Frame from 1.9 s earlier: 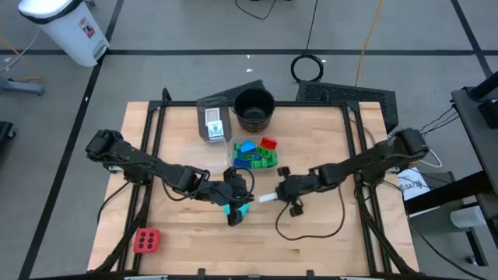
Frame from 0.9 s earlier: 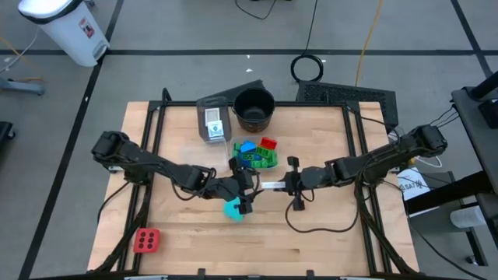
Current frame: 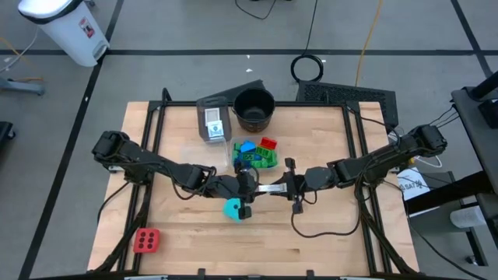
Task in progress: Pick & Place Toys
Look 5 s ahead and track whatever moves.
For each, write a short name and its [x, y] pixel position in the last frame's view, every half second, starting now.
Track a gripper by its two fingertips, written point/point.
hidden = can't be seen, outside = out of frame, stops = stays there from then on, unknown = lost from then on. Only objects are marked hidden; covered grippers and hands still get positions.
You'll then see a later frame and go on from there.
white playing card box: [272, 187] [228, 138] hidden hidden [216, 112] stops
turquoise foam die: [236, 208] [236, 208] [236, 208] [236, 208] [236, 208] [236, 208] [239, 209] [241, 211] [243, 212] [242, 209] [234, 196]
robot's left gripper: [266, 187]/[267, 190] [225, 139]/[227, 142] [207, 116]/[209, 118] [211, 114]/[216, 123] [210, 124]/[220, 140] [225, 185]/[233, 201] [226, 194]/[236, 207] [232, 201]/[240, 213] [234, 207]/[236, 209] [238, 204]/[238, 204] [230, 187]/[230, 188]
robot's right gripper: [270, 190]/[269, 185] [281, 187]/[280, 175] [285, 173]/[285, 164] [285, 171]/[286, 162] [286, 171]/[286, 162] [286, 177]/[285, 168] [289, 182]/[288, 173] stops

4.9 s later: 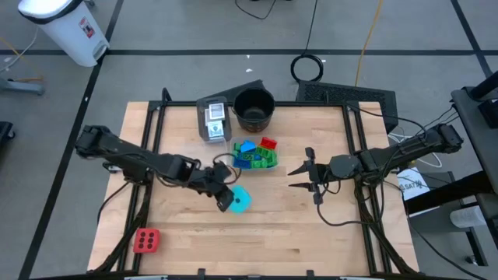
turquoise foam die: [238, 199] [220, 184] [202, 169] [188, 157] [192, 160] stops
red foam die: [146, 240] [146, 240] [146, 240] [146, 240] [146, 240] [146, 240] [146, 240] [145, 242] [149, 241] [153, 240] [165, 234]
robot's left gripper: [235, 193]/[235, 194] [196, 156]/[197, 156] [190, 154]/[191, 154] [188, 157]/[190, 161] [188, 153]/[192, 163] [186, 155]/[193, 170] [161, 224]/[165, 233] [143, 248]/[144, 249] [198, 236]/[198, 236] [198, 232]/[201, 237] [145, 241]/[150, 251]

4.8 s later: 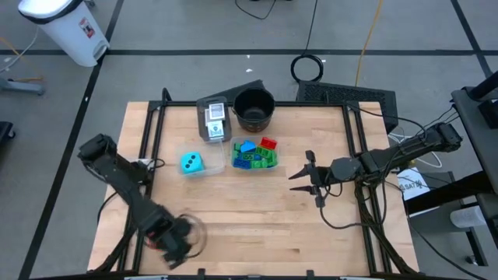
red foam die: [156, 239] [178, 228] [199, 217] [216, 207] [215, 204] [214, 201] [214, 193] [215, 179] [216, 165] [212, 152] [210, 155]
robot's left gripper: [169, 244]/[174, 256] [154, 239]/[154, 240] [190, 224]/[190, 225] [226, 213]/[229, 219] [239, 226]/[243, 246] [211, 200]/[217, 221] [212, 196]/[216, 213] [213, 199]/[215, 211] [211, 180]/[213, 190] [205, 149]/[207, 155] [210, 156]/[211, 164]

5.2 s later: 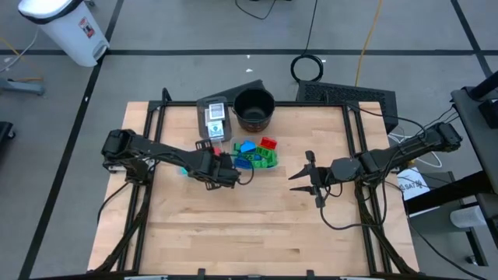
robot's left gripper: [210, 154]/[213, 166] [210, 147]/[216, 165] [196, 145]/[205, 159] [195, 148]/[199, 161] stops
robot's right gripper: [291, 187]/[289, 179] [291, 187]/[290, 179] [291, 187]/[290, 179] [308, 175]/[306, 167] [317, 170]/[317, 163] [322, 185]/[319, 178] stops

